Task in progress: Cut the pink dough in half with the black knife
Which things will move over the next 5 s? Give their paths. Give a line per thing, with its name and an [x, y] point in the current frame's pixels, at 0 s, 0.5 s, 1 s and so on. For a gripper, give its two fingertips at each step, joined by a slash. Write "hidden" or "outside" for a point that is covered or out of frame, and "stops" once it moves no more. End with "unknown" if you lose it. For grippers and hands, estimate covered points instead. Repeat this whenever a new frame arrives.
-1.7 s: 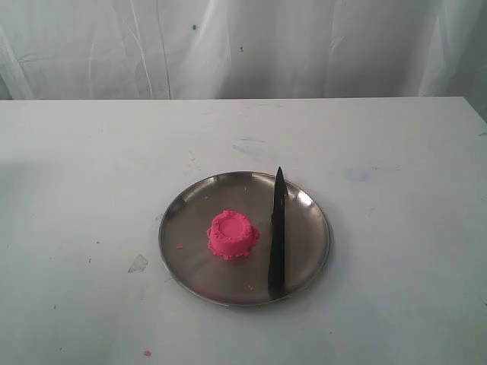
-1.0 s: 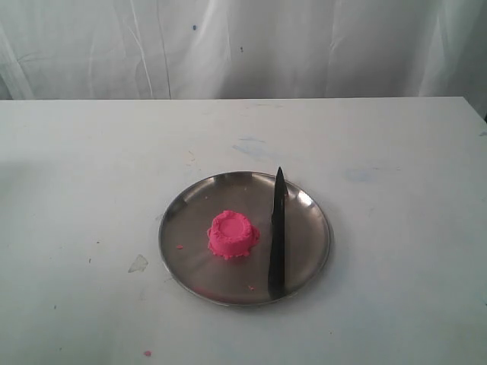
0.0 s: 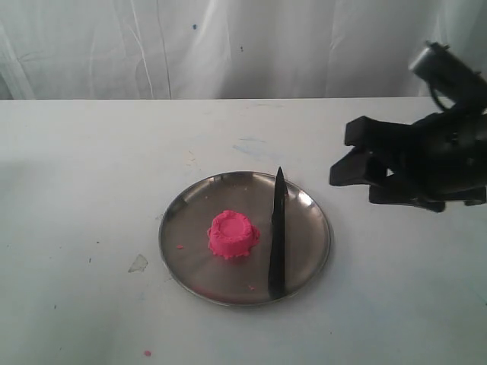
black knife: [278, 236] [278, 236] [278, 236] [278, 236] [273, 235] [274, 234] [274, 233] [280, 233] [294, 206] [279, 200] [256, 200]
robot's right gripper: [328, 177]/[366, 195] [275, 224]/[308, 235] [265, 234]/[298, 241] [253, 242]/[283, 249] [260, 248]/[283, 253] [269, 262]/[293, 260] [274, 259]/[289, 258] [281, 256]/[296, 254] [293, 232]/[309, 228] [312, 210]/[327, 203] [309, 221]/[313, 201]

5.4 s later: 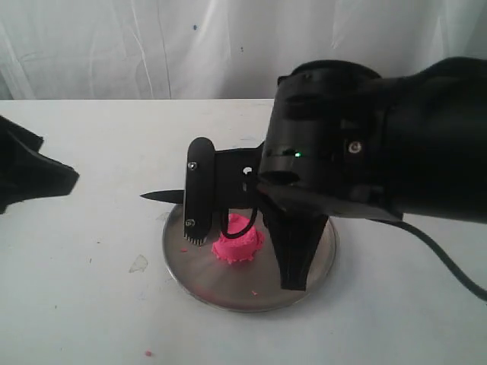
black knife: [237, 200] [215, 205] [199, 212] [199, 212] [197, 212] [193, 214] [189, 216] stops
robot's left gripper: [27, 150]/[69, 174] [89, 153]/[116, 181] [125, 198]/[135, 235] [134, 209]/[138, 222] [144, 206]/[145, 209] stops
robot's right gripper: [288, 215]/[289, 192] [264, 210]/[263, 187] [251, 215]/[249, 192] [251, 214]/[249, 190] [253, 201]/[252, 199] [267, 198]/[271, 179] [245, 240]/[262, 201] [252, 199]/[269, 174] [248, 240]/[257, 215] [231, 239]/[238, 215] [229, 254]/[233, 229]

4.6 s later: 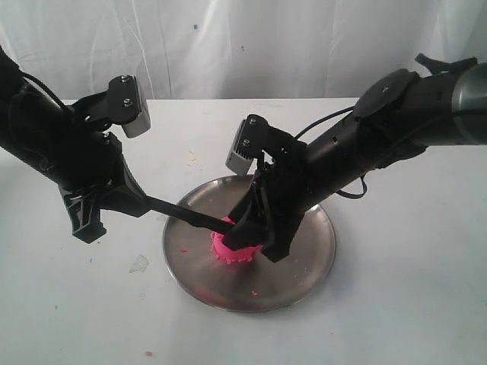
black knife: [189, 216] [189, 216] [189, 216] [189, 215] [192, 211] [205, 194] [234, 168] [266, 184] [288, 201] [285, 213] [282, 204]
robot's left gripper: [144, 206]/[145, 209] [144, 206]/[145, 209] [144, 206]/[145, 209] [145, 204]/[146, 206] [145, 201]/[146, 203] [152, 196]/[154, 199] [156, 153]/[157, 156] [129, 116]/[152, 151] [144, 134]/[169, 143] [192, 150]/[194, 150] [205, 171]/[207, 170]
robot's right gripper: [227, 247]/[233, 222] [226, 252]/[230, 227] [226, 249]/[229, 226] [226, 245]/[228, 223] [226, 238]/[228, 224] [256, 216]/[257, 202] [286, 189]/[290, 174] [333, 207]/[335, 196] [322, 223]/[324, 210] [327, 234]/[329, 221] [326, 235]/[328, 223]

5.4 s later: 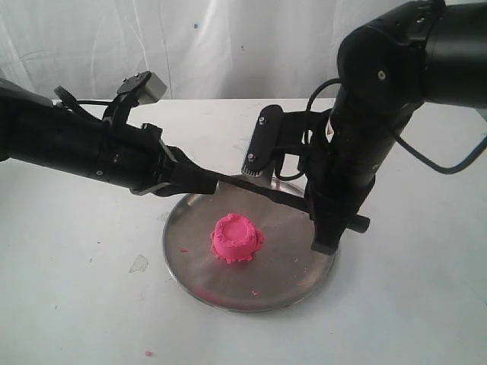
black knife: [279, 197] [275, 193] [277, 198] [274, 206] [274, 220] [274, 231] stops
robot's left gripper: [209, 183]/[211, 183] [214, 171]/[216, 171] [206, 161]/[207, 161] [203, 182]/[205, 182] [190, 149]/[192, 149] [190, 164]/[192, 165] [196, 184]/[198, 185] [206, 199]/[208, 199] [209, 212]/[211, 212] [211, 221]/[213, 221] [207, 221]/[208, 221]
robot's right gripper: [319, 221]/[322, 209] [316, 215]/[319, 203] [315, 221]/[317, 209] [311, 218]/[314, 206] [309, 231]/[311, 219] [307, 241]/[309, 229] [304, 247]/[307, 236] stops

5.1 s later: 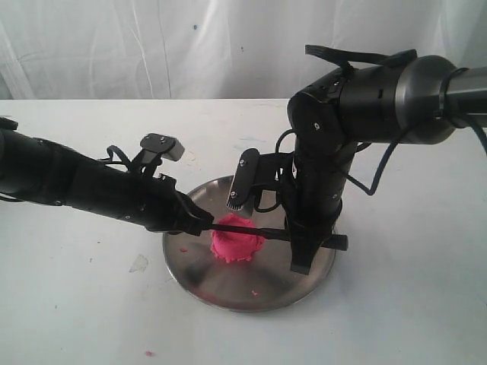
black knife: [271, 233] [271, 237] [271, 240] [271, 243] [270, 245] [269, 248] [271, 248] [278, 223] [284, 198] [290, 182] [290, 203]
robot's left gripper: [205, 220]/[207, 221] [205, 228]/[207, 229] [205, 229]/[207, 229] [203, 236]/[204, 237] [195, 225]/[197, 226] [189, 221]/[191, 221] [189, 221]/[191, 221] [191, 222]/[193, 222] [178, 182]/[181, 182] [136, 153]/[138, 153] [113, 147]/[116, 147]
robot's right gripper: [303, 245]/[305, 234] [303, 247]/[305, 236] [303, 259]/[305, 248] [302, 261]/[304, 250] [302, 261]/[303, 250] [303, 265]/[304, 254] [304, 266]/[306, 256] [309, 251]/[312, 241] [301, 252]/[305, 241] [295, 203]/[304, 203] [286, 230]/[295, 233]

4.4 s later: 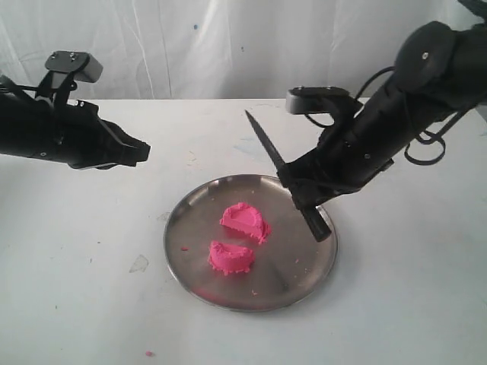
black knife: [290, 178] [290, 199] [289, 220] [289, 228] [289, 232] stops
robot's left gripper: [143, 152]/[145, 152] [116, 148]/[119, 148] [91, 150]/[94, 150] [63, 118]/[66, 118] [41, 108]/[44, 108] [46, 164]/[49, 164] [49, 168]/[52, 169] stops
robot's right gripper: [293, 205]/[302, 203] [286, 224]/[295, 227] [287, 244]/[296, 247] [281, 228]/[303, 234] [352, 109]/[352, 109] [401, 121]/[402, 121] [451, 112]/[451, 112] outside outside [483, 275]/[483, 275] [475, 300]/[475, 300]

